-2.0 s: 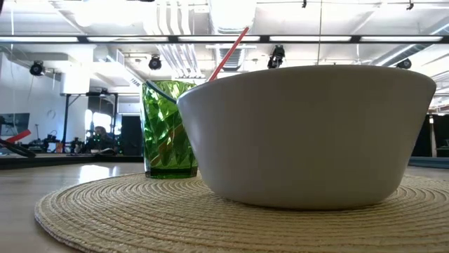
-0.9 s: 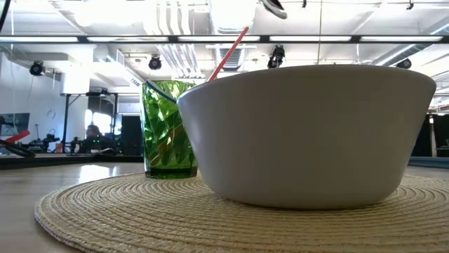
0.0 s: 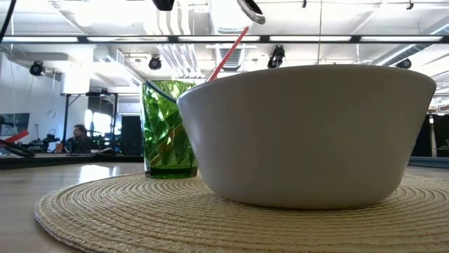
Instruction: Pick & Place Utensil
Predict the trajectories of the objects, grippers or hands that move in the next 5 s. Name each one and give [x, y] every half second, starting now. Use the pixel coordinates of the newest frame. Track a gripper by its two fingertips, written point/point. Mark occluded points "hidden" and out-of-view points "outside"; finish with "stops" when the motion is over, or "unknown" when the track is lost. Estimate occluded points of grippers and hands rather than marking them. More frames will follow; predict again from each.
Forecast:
metal spoon: [248, 6] [243, 7] [241, 8] [239, 8] [237, 7] [235, 7] [232, 5] [231, 3] [234, 3] [241, 3] [261, 9]

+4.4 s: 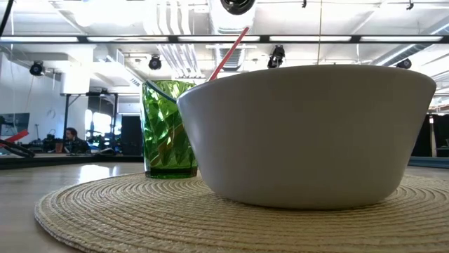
metal spoon: [237, 2] [257, 8] [276, 14] [296, 20] [321, 24] [346, 28] [358, 31] [351, 30] [344, 32] [340, 48] [334, 67]
robot's right gripper: outside outside outside outside outside outside outside outside [342, 6]/[342, 6] [338, 21]/[338, 21] [326, 45]/[326, 45]

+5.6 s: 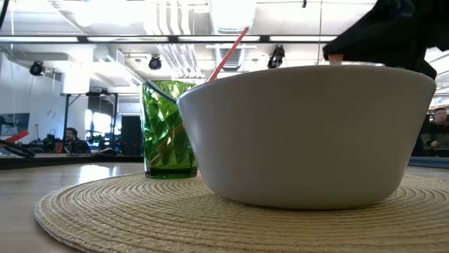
robot's right gripper: [323, 54]/[323, 54] [328, 74]/[328, 74] [331, 80]/[331, 80] [334, 86]/[334, 87] [337, 94]/[337, 96] [337, 95]/[337, 96] [337, 93]/[339, 101] [336, 86]/[339, 100] [336, 39]/[336, 54] outside outside

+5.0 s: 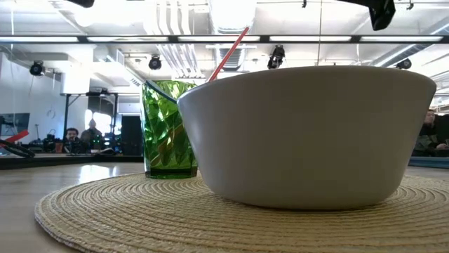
robot's left gripper: outside outside outside [77, 6]/[77, 6] [92, 42]/[92, 42] [95, 45]/[95, 45] stops
robot's right gripper: outside outside [327, 11]/[327, 11] [351, 17]/[351, 17] [354, 26]/[354, 26] [350, 48]/[350, 48] [349, 54]/[349, 54] stops

